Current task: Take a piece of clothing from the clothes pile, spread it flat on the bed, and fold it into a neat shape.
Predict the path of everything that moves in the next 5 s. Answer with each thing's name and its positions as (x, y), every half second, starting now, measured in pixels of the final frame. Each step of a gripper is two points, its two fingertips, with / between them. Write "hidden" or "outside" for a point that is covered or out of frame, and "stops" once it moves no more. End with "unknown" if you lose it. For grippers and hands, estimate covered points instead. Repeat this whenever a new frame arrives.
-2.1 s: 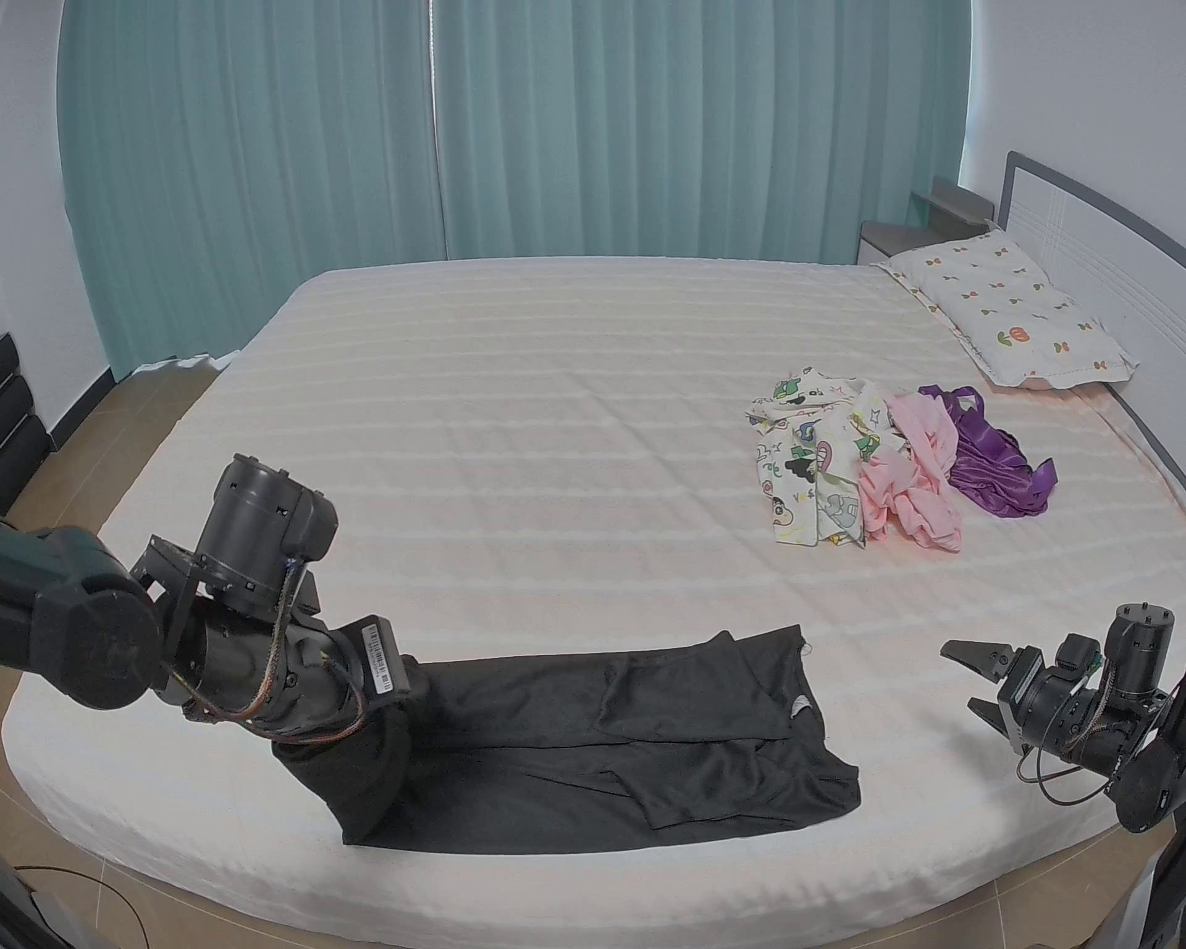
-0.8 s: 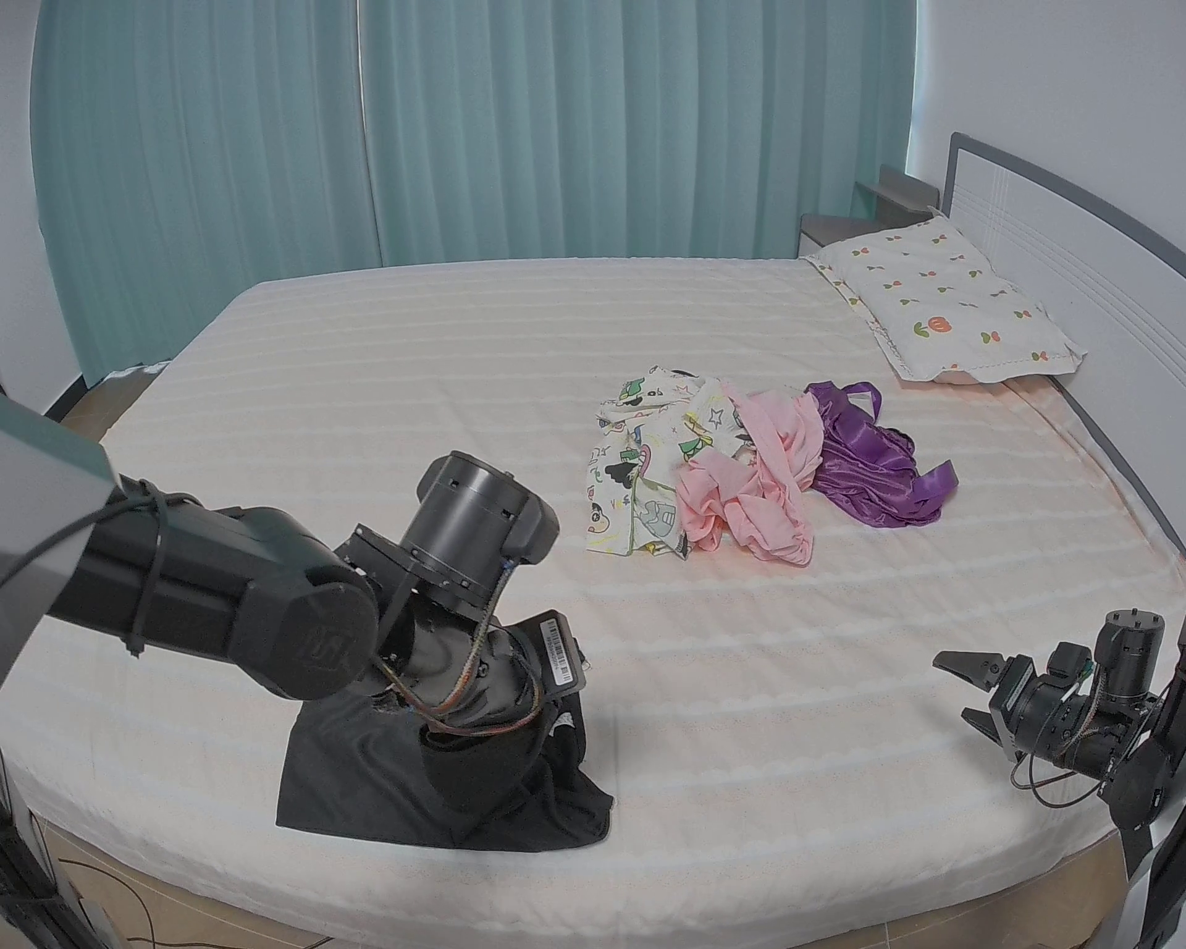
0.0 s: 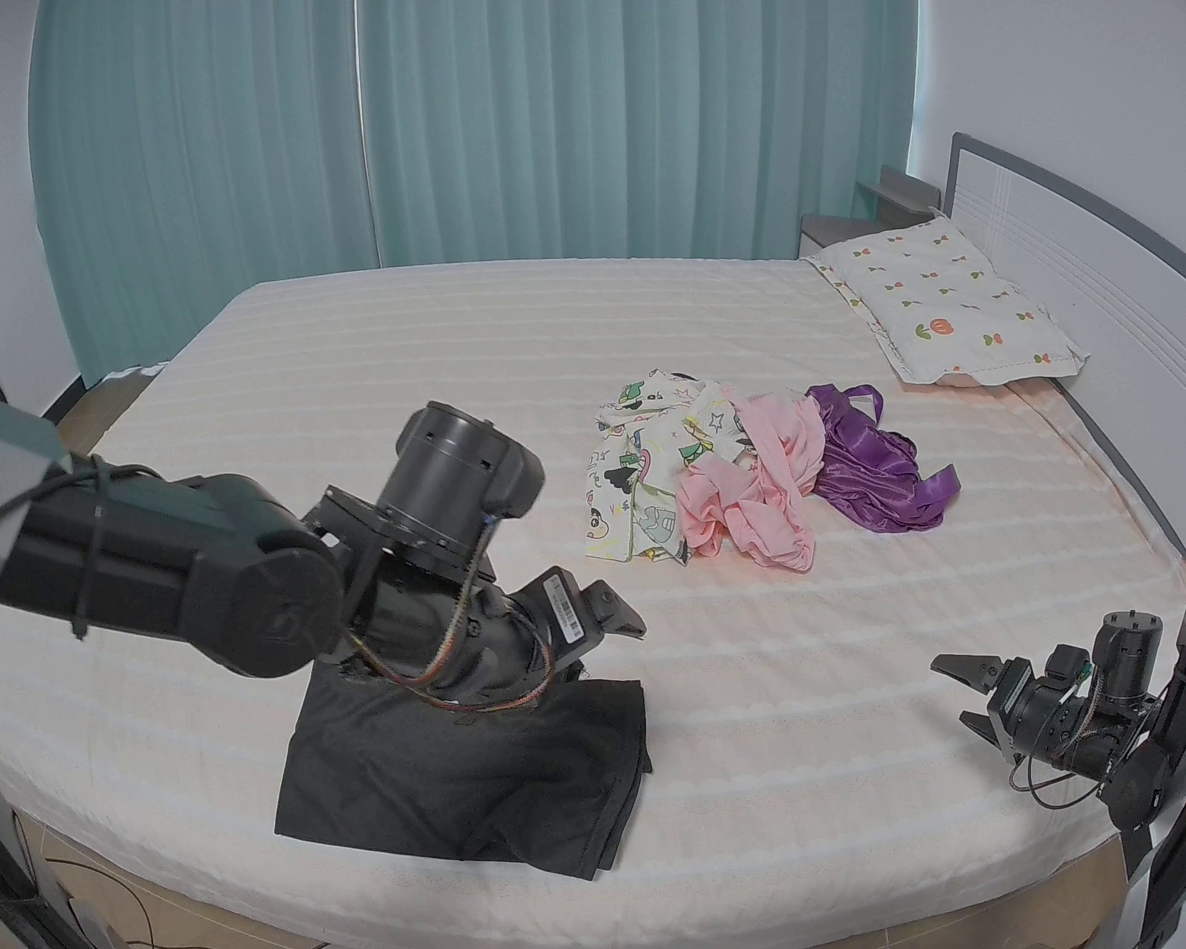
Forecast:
black shirt: (463, 764) (466, 764) (513, 764) (601, 763) (652, 771) (660, 777) (665, 772) stops
robot's left gripper: (532, 696)/(638, 631) (438, 736)/(531, 666) (387, 758)/(461, 688) (328, 768)/(383, 693) (333, 760)/(377, 682) (332, 769)/(376, 691) (333, 770)/(377, 693) (334, 774)/(379, 697) stops
robot's right gripper: (939, 659)/(965, 712) (931, 665)/(958, 717) (924, 672)/(953, 724) (870, 706)/(908, 749) (797, 676)/(845, 715) (784, 661)/(835, 697) (820, 666)/(822, 667) (828, 619)/(831, 621) (819, 627)/(855, 655) (831, 716)/(880, 735) (812, 785)/(859, 786)

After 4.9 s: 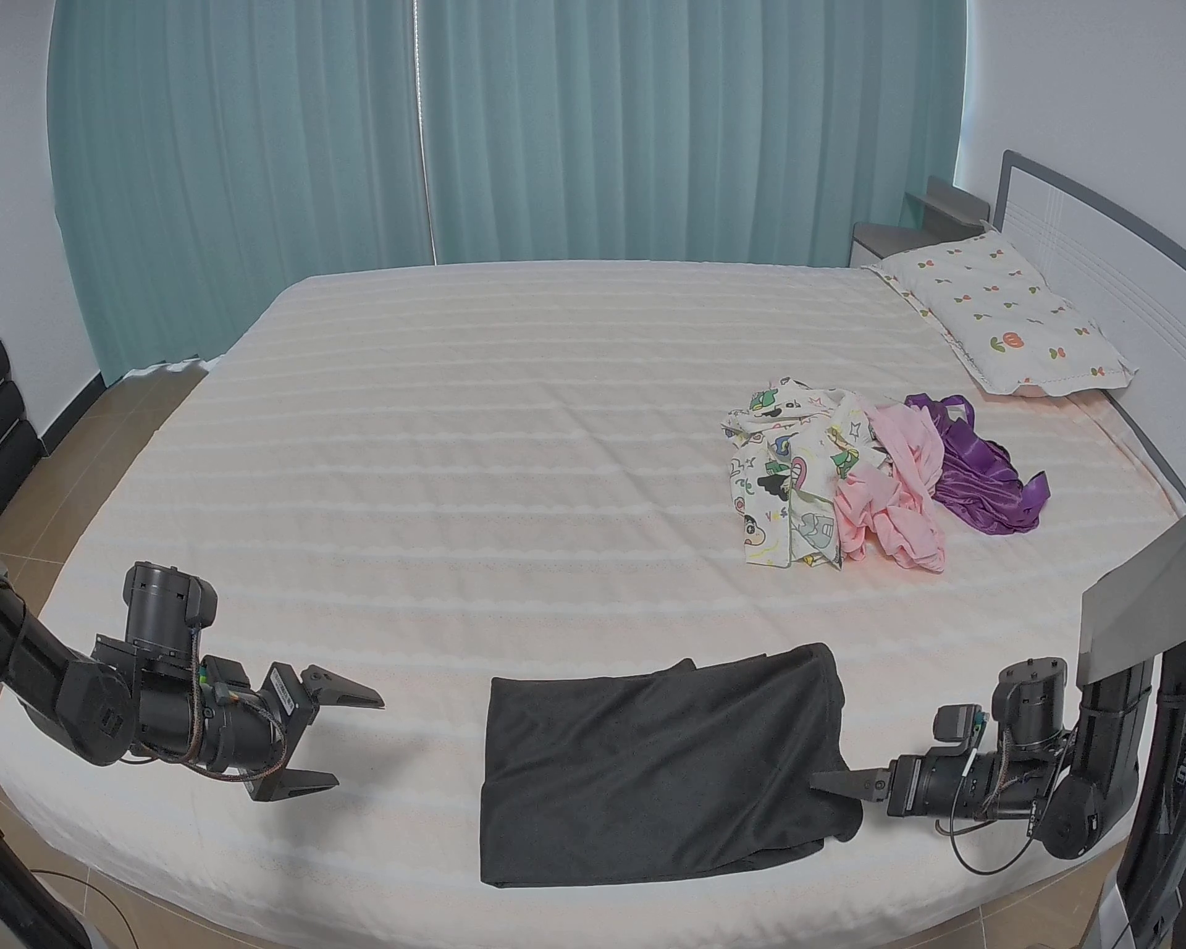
robot's left gripper: (337, 779)/(382, 702) (337, 779)/(382, 703) (337, 779)/(382, 703) (338, 781)/(383, 704) (344, 788)/(391, 713) (404, 779)/(472, 722) (477, 756)/(555, 721) (502, 776)/(584, 746) (508, 781)/(589, 750) (550, 776)/(555, 774) (529, 764)/(534, 761)
robot's right gripper: (817, 773)/(864, 775) (842, 794)/(846, 795) (853, 808)/(855, 809) (862, 821)/(866, 821) (844, 822)/(885, 822) (852, 770)/(900, 790) (855, 760)/(903, 785) (854, 756)/(902, 780) (849, 753)/(896, 776) (847, 760)/(894, 783) (849, 756)/(894, 786)

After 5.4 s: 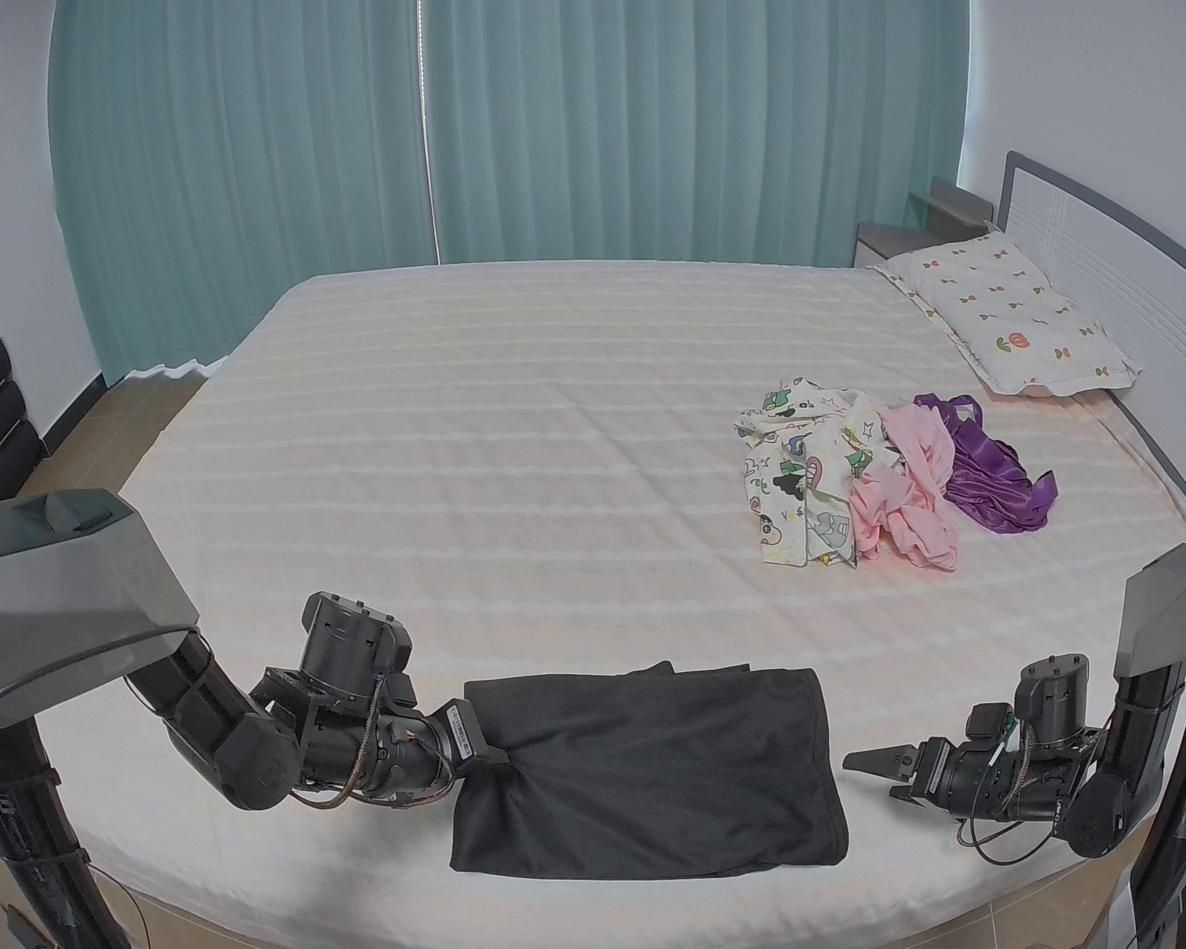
black shirt: (647, 773) (633, 774) (620, 774) (612, 779) (614, 787) stops
robot's left gripper: (502, 762)/(507, 759) (475, 759)/(480, 756) (461, 755)/(465, 752) (457, 755)/(462, 752) (424, 782)/(490, 733) (376, 775)/(428, 716) stops
robot's right gripper: (849, 757)/(894, 786) (849, 757)/(894, 787) (849, 758)/(894, 788) (849, 758)/(894, 788) (843, 752)/(888, 781) (776, 699)/(823, 731) (752, 668)/(787, 692) (782, 660)/(784, 662) (776, 665)/(807, 691) (746, 685)/(783, 711) (781, 677)/(783, 679)

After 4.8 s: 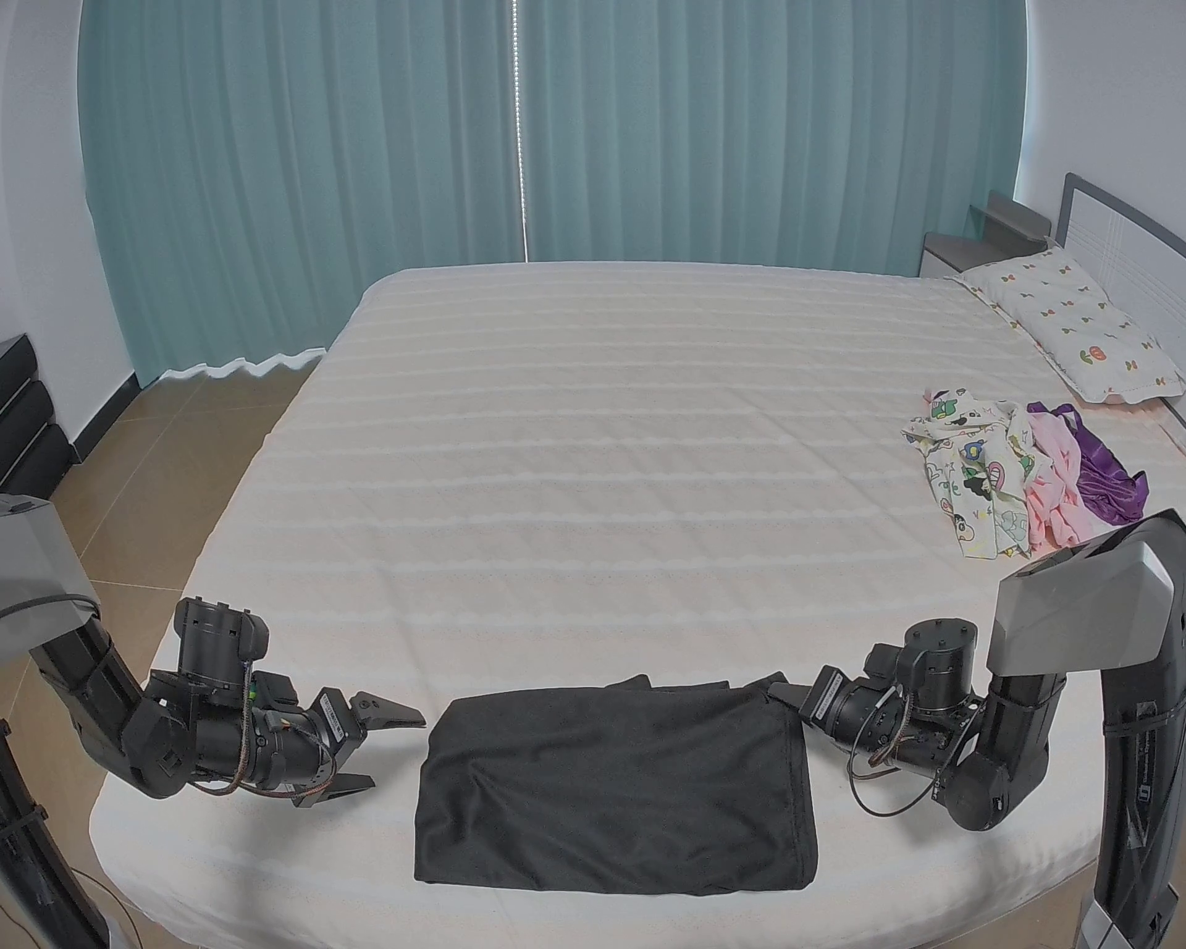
robot's left gripper: (374, 780)/(423, 721) (374, 781)/(424, 721) (374, 781)/(424, 722) (374, 781)/(423, 721) (374, 781)/(423, 721) (374, 781)/(424, 722) (374, 769)/(422, 706) (440, 727)/(489, 651) (458, 767)/(514, 701) (439, 749)/(489, 682) (326, 670)/(370, 601)
robot's right gripper: (776, 683)/(779, 686) (791, 668)/(793, 671) (779, 663)/(823, 702) (765, 798)/(818, 812) (763, 841)/(808, 842) (796, 859)/(800, 859) (775, 856)/(832, 849) (802, 799)/(856, 809) (815, 784)/(866, 800) (818, 778)/(869, 798) (890, 692)/(934, 716)

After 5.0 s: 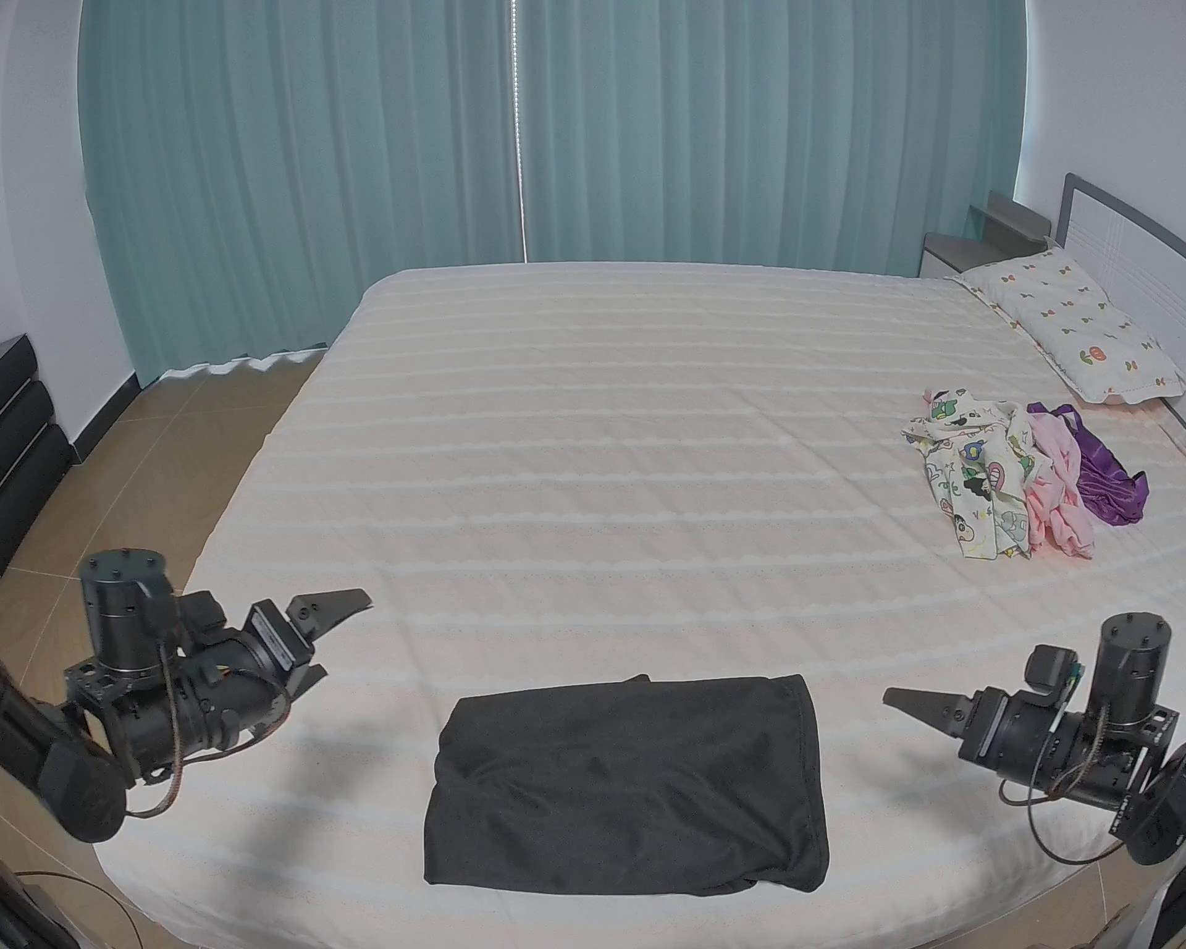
robot's left gripper: (326, 670)/(370, 601) (184, 654)/(234, 603) (78, 748)/(136, 742) (15, 772)/(92, 795) (37, 779)/(117, 815) (58, 791)/(142, 837) stops
robot's right gripper: (890, 692)/(934, 716) (1014, 719)/(1060, 712) (1093, 781)/(1140, 747) (1087, 834)/(1147, 770) (1084, 842)/(1145, 774) (1093, 828)/(1158, 767) (1087, 835)/(1158, 763) (1112, 803)/(1171, 759) stops

